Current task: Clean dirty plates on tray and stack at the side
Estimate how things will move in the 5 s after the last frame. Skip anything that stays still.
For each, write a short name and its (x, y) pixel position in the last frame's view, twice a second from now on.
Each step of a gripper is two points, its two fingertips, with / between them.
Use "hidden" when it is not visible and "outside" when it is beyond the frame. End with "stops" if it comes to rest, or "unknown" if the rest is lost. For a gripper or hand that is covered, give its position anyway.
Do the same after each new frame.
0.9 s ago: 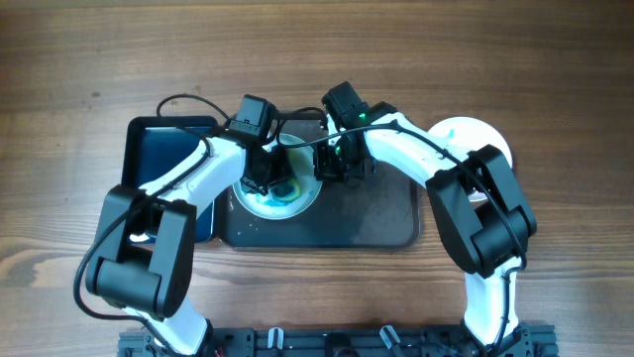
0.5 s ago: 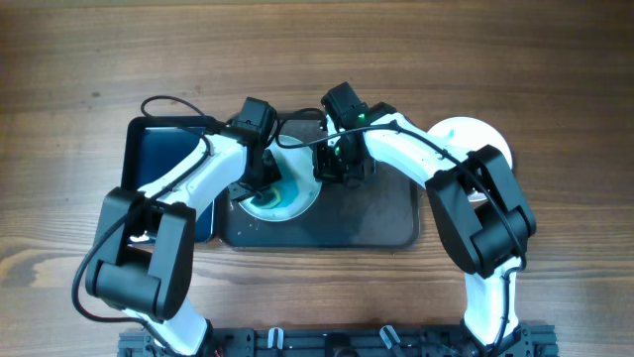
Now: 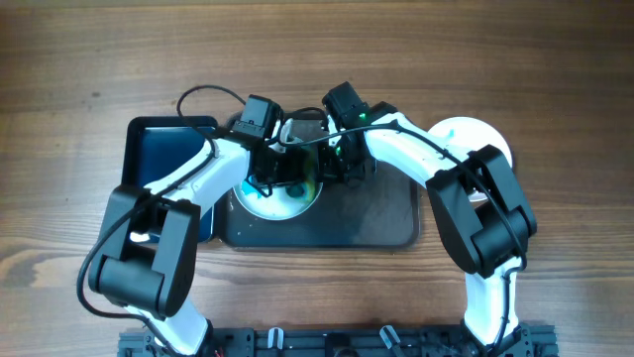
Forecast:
green and yellow sponge: (301, 179) (249, 182) (235, 133) (233, 121) (234, 120) (234, 120) (234, 120) (229, 123) (206, 141) (177, 178) (176, 170)
white plate with blue smears: (278, 177) (278, 177) (293, 172) (332, 152) (353, 135) (360, 130) (409, 135) (472, 147) (467, 159) stops
robot's left gripper: (299, 176)/(299, 176) (243, 174)/(243, 174) (229, 110)/(230, 109) (230, 105)/(230, 105) (230, 104)/(230, 104) (230, 104)/(230, 104) (230, 104)/(230, 104) (230, 107)/(230, 107) (198, 130)/(198, 130) (175, 168)/(177, 167) (120, 143)/(173, 126)
robot's right gripper: (320, 179)/(321, 179) (320, 178)/(320, 178) (332, 175)/(332, 175) (384, 149)/(385, 149) (386, 135)/(387, 135) (376, 150)/(376, 150) (477, 138)/(477, 139) (502, 173)/(512, 181) (440, 125)/(480, 139) (412, 127)/(456, 136) (415, 123)/(459, 131)

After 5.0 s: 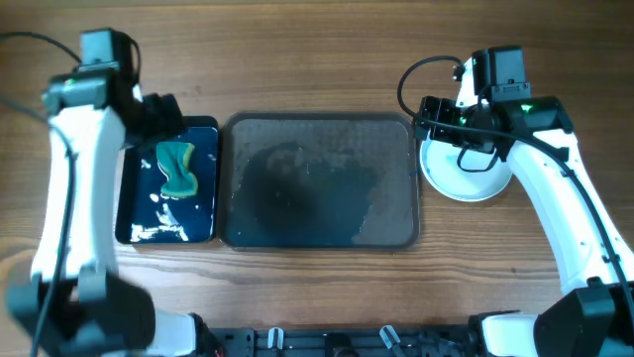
robot's left gripper: (120, 143)/(173, 126) (109, 131)/(163, 110) (109, 131)/(163, 110) (109, 131)/(164, 110) (109, 131)/(164, 110) (109, 131)/(164, 110) (93, 113)/(151, 88) (152, 179)/(208, 179) (158, 186)/(214, 189) stops
robot's right gripper: (415, 123)/(459, 131) (456, 117)/(515, 119) (470, 123)/(537, 116) (445, 173)/(503, 160) (438, 188)/(490, 178) stops

